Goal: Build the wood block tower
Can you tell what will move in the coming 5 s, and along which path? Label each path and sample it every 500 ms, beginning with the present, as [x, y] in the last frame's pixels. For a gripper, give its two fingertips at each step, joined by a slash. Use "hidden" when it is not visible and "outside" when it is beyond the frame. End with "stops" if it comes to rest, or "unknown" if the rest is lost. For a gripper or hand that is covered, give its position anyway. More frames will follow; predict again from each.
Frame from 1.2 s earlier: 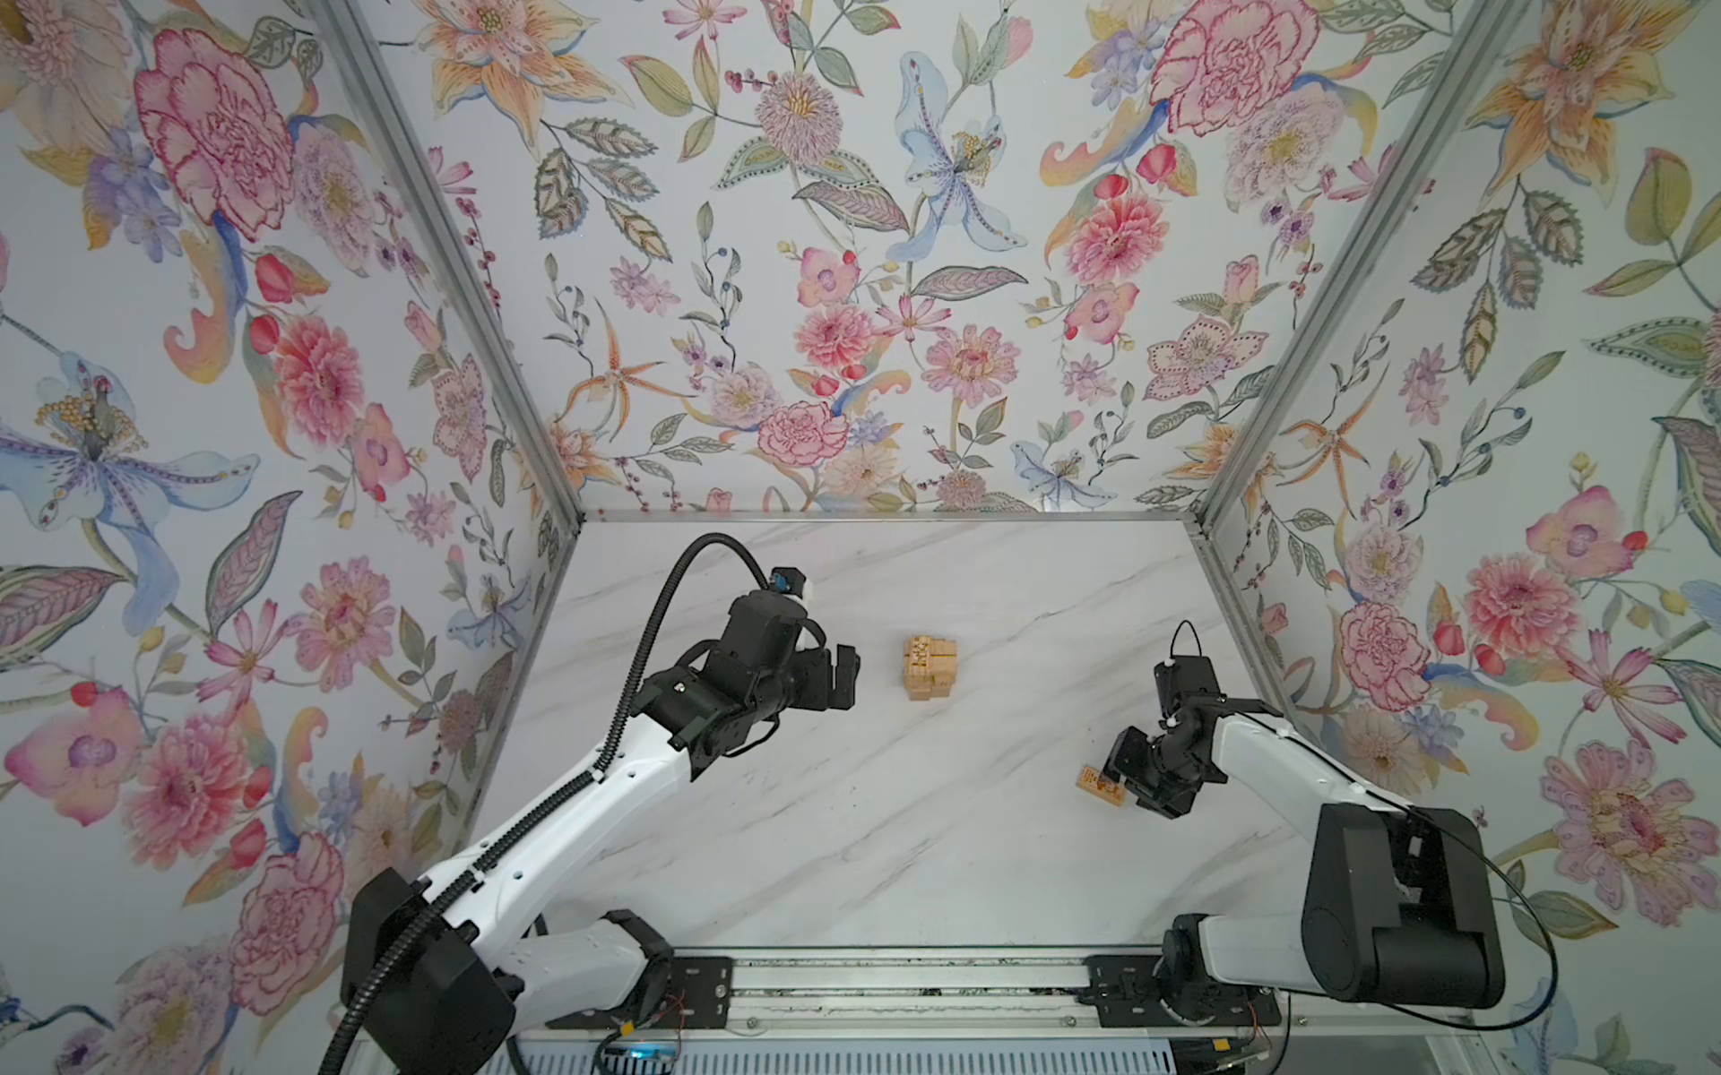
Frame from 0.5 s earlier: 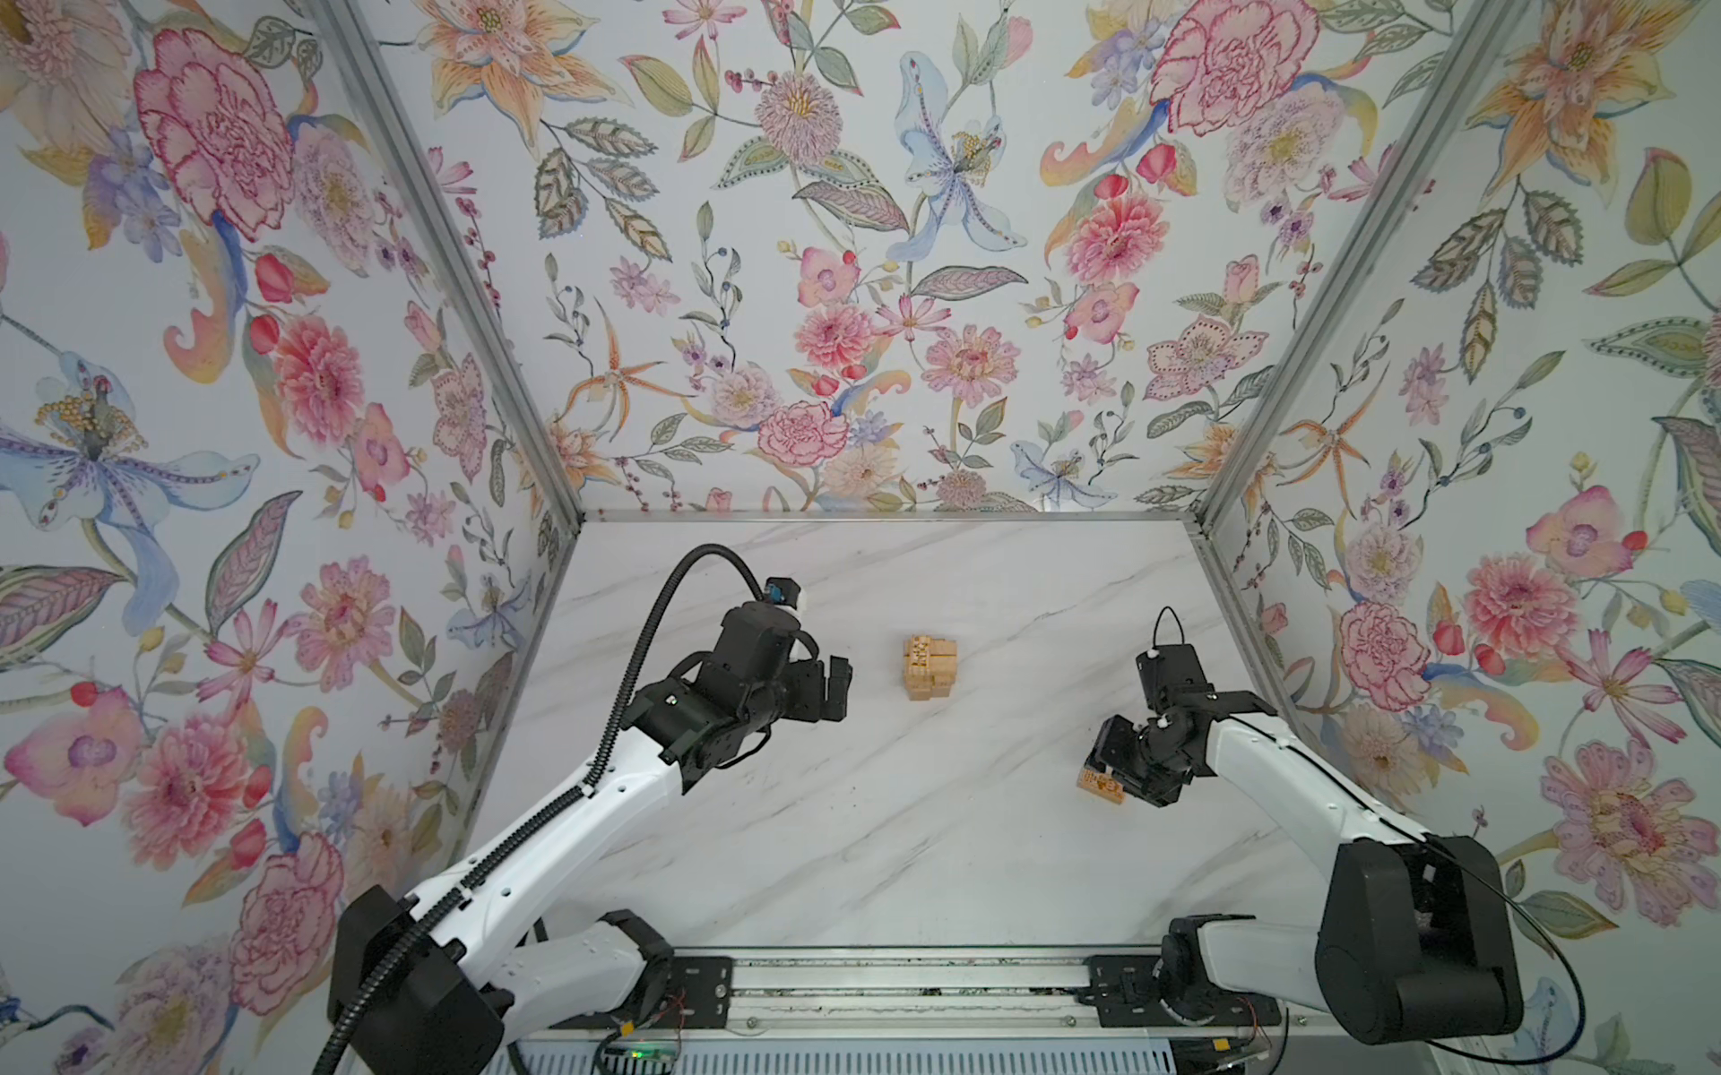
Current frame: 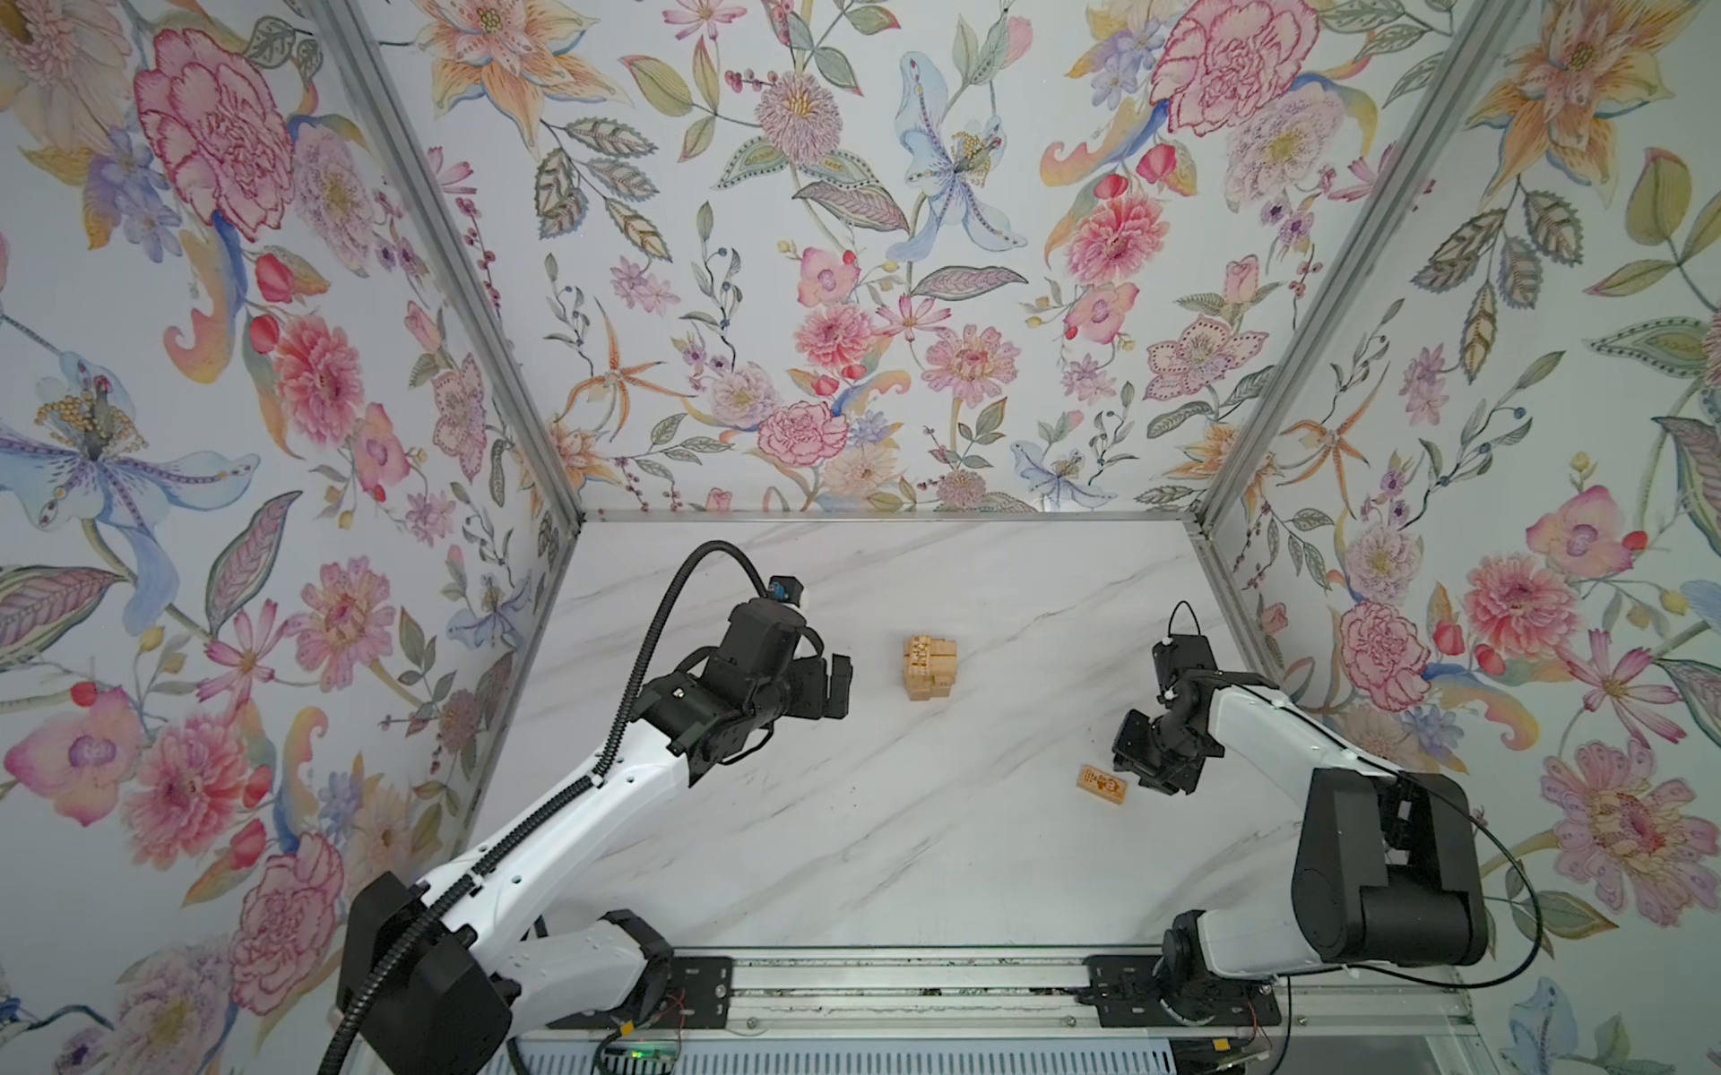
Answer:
small printed wood block: [1100, 785] [1089, 793] [1087, 794] [1088, 793] [1069, 754] [999, 651] [956, 639] [947, 646] stops
robot's left gripper: [781, 664]/[852, 672] [779, 665]/[850, 673] [769, 674]/[841, 682] [770, 673]/[842, 681] [769, 659]/[840, 668] [740, 648]/[812, 651] [736, 645]/[807, 647] [733, 638]/[804, 640] [731, 637]/[802, 640] [694, 617]/[770, 620] [608, 676]/[687, 670]
robot's right gripper: [1116, 768]/[1139, 782] [1105, 798]/[1131, 813] [1086, 787]/[1126, 808] [1078, 786]/[1105, 799] [1065, 758]/[1083, 766] [978, 632]/[995, 636] [941, 637]/[958, 640] [934, 645]/[951, 647] [925, 645]/[956, 649] [963, 598]/[1026, 609] [1088, 670]/[1162, 678]

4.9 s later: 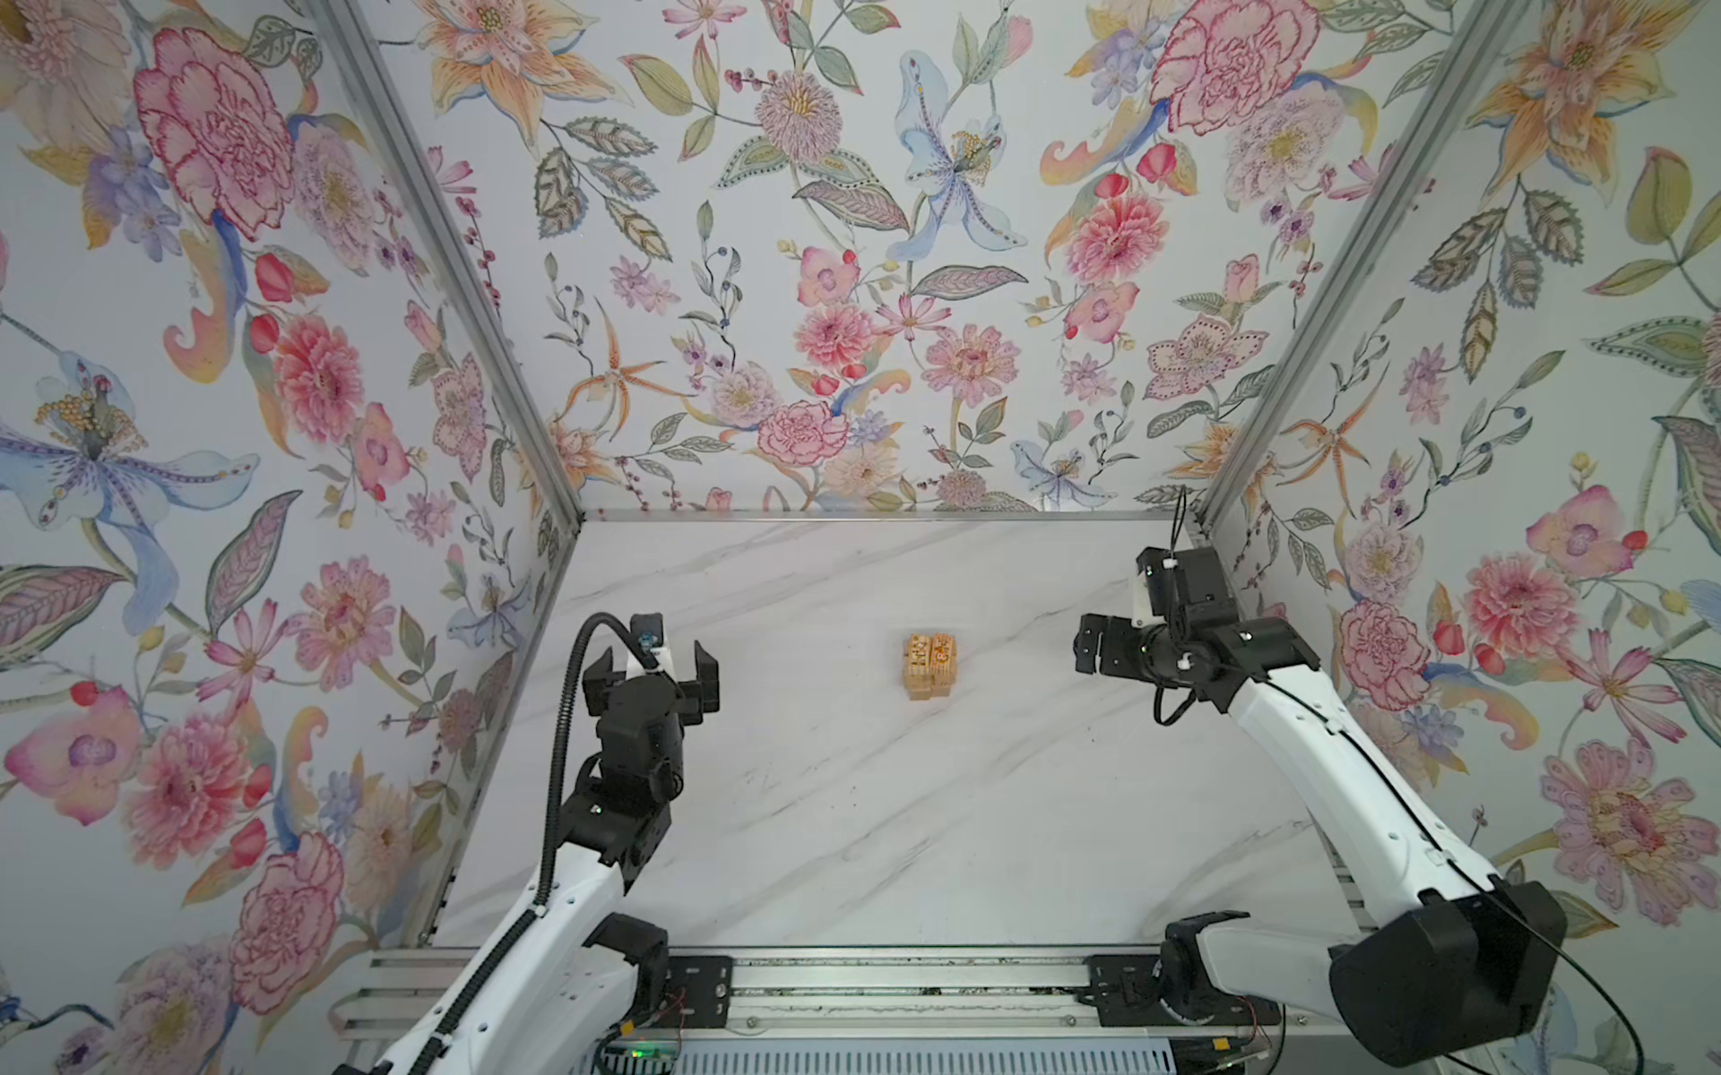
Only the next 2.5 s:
robot's left gripper: [613, 651]/[694, 646] [595, 690]/[673, 678] [584, 696]/[658, 681] [612, 670]/[683, 664] stops
robot's right gripper: [1076, 645]/[1148, 656] [1107, 687]/[1182, 690] [1124, 692]/[1193, 705] [1099, 660]/[1166, 663] stops

